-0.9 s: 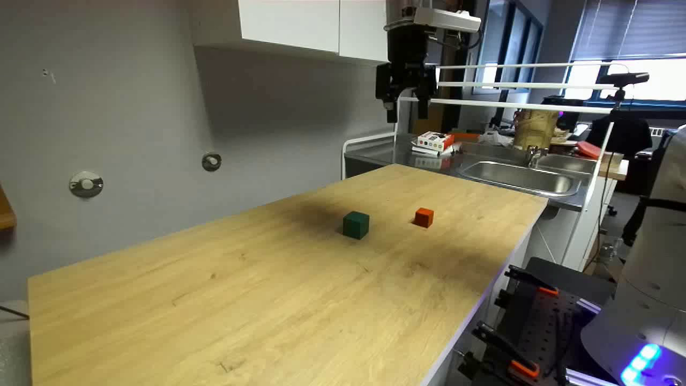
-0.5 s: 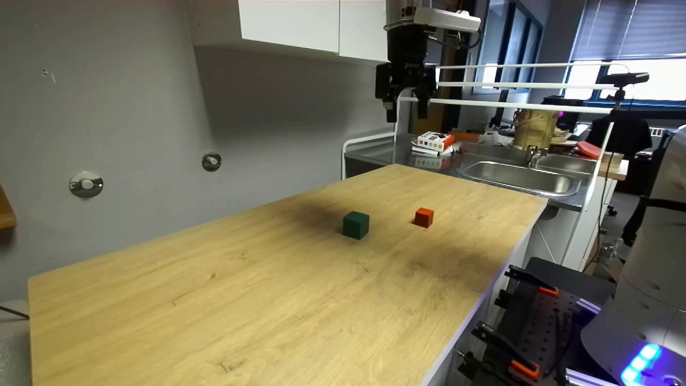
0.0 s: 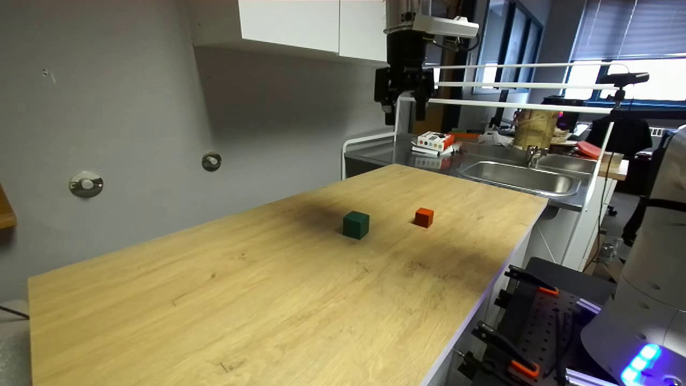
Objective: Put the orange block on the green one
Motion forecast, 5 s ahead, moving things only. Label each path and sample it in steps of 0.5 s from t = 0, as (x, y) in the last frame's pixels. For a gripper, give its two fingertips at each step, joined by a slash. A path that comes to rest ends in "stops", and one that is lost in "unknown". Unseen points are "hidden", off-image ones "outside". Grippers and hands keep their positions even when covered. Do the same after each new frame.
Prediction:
orange block: (423, 218) (423, 218) (423, 218) (423, 218) (423, 218) (419, 217) (414, 214) (399, 203) (384, 192) (371, 191) (360, 200)
gripper: (419, 119)/(392, 123) (423, 141)/(396, 144) (438, 177)/(410, 177) (443, 202)/(414, 200) (437, 211)/(408, 210) (425, 217)/(406, 217) (418, 213)/(405, 213) (408, 190)/(395, 191) (388, 181)/(376, 184) (369, 187)/(358, 192) (361, 199)/(350, 205)

